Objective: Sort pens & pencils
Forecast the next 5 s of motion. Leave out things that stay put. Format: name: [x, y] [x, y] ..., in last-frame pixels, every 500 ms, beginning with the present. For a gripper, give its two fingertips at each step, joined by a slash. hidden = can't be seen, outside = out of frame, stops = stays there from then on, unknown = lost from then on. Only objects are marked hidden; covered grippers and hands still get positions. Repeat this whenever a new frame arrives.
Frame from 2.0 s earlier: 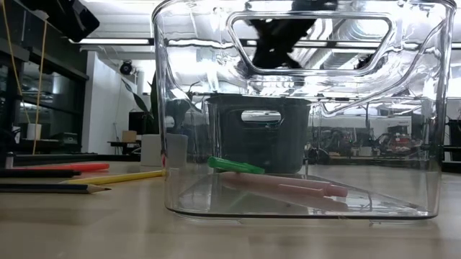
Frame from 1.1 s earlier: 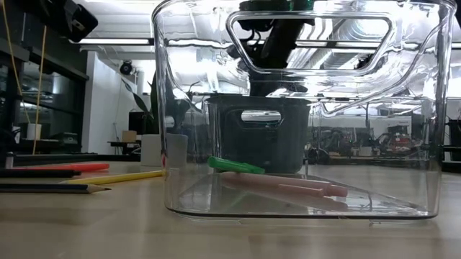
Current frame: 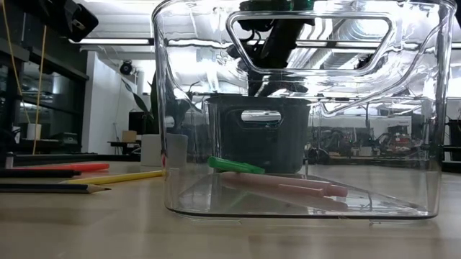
robot's left gripper: [68, 33]/[48, 21] [72, 19]/[52, 6] outside [22, 15]/outside [44, 87]/[37, 75] [60, 110]/[59, 103] [66, 133]/[69, 129] [63, 149]/[69, 148] [69, 167]/[76, 167] [65, 168]/[71, 170] [57, 171]/[63, 173]
robot's right gripper: [250, 107]/[255, 109] [229, 91]/[233, 94] outside/[197, 2] outside outside/[275, 2] outside outside outside outside stops

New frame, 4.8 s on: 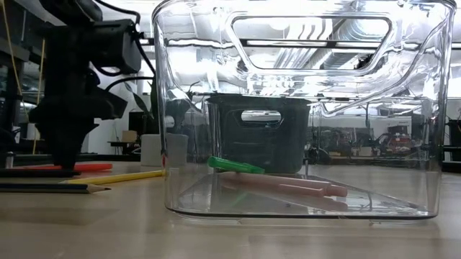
red pen: [66, 168] [66, 168] [69, 167] [75, 169] [77, 170] stops
robot's left gripper: [63, 169]/[69, 171] [58, 172]/[64, 173] [69, 170]/[69, 170] [92, 151]/[92, 151] [92, 143]/[92, 143] [94, 144]/[87, 142] [71, 166]/[63, 166] [62, 172]/[55, 173] stops

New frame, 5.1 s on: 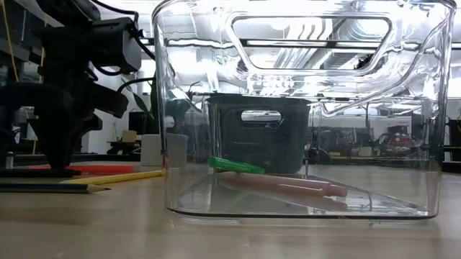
red pen: [81, 170] [81, 170] [95, 138] [109, 107] [137, 59] [170, 15] [200, 10] [227, 8] [242, 18] [249, 41] [249, 57]
robot's left gripper: [58, 173]/[58, 173] [59, 173]/[57, 173] [64, 167]/[63, 167] [75, 135]/[74, 134] [121, 70]/[119, 69] [158, 18]/[157, 16] [202, 15]/[202, 11] [222, 21]/[223, 18] [231, 27]/[233, 23] [248, 40]/[251, 36] [237, 72]/[239, 69]

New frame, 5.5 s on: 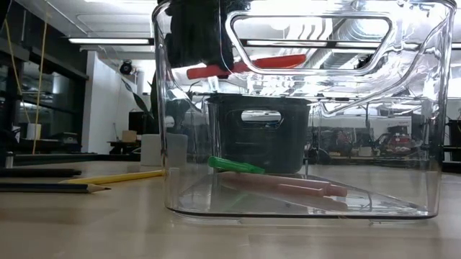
red pen: [247, 66] [281, 168] stops
robot's left gripper: [229, 77]/[231, 74] [227, 80]/[233, 69] [179, 62]/[178, 55] [111, 19]/[106, 13] [62, 42]/[52, 37] [18, 85]/[7, 80] outside outside outside outside outside

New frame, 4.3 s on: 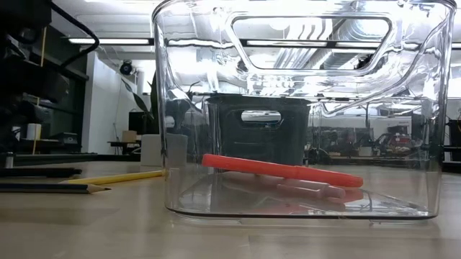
black pen: [32, 172] [32, 171] [33, 171] [46, 156] [74, 120] [136, 18] [191, 8] [234, 8] [258, 33] [264, 46] [265, 50]
robot's left gripper: outside outside outside outside [22, 137]/[20, 135] [105, 22]/[103, 18] [179, 19]/[179, 15] [218, 20]/[219, 16] [240, 48]/[241, 44] [238, 58]/[240, 54] [241, 63]/[243, 59]

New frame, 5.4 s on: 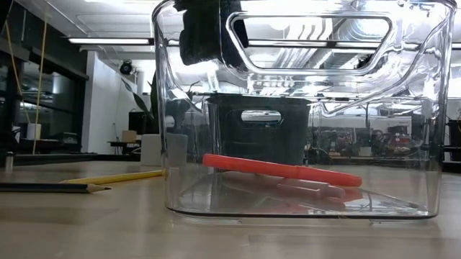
robot's left gripper: [241, 65]/[244, 54] [206, 71]/[203, 54] [150, 32]/[140, 21] [75, 34]/[61, 23] outside outside outside outside outside outside outside

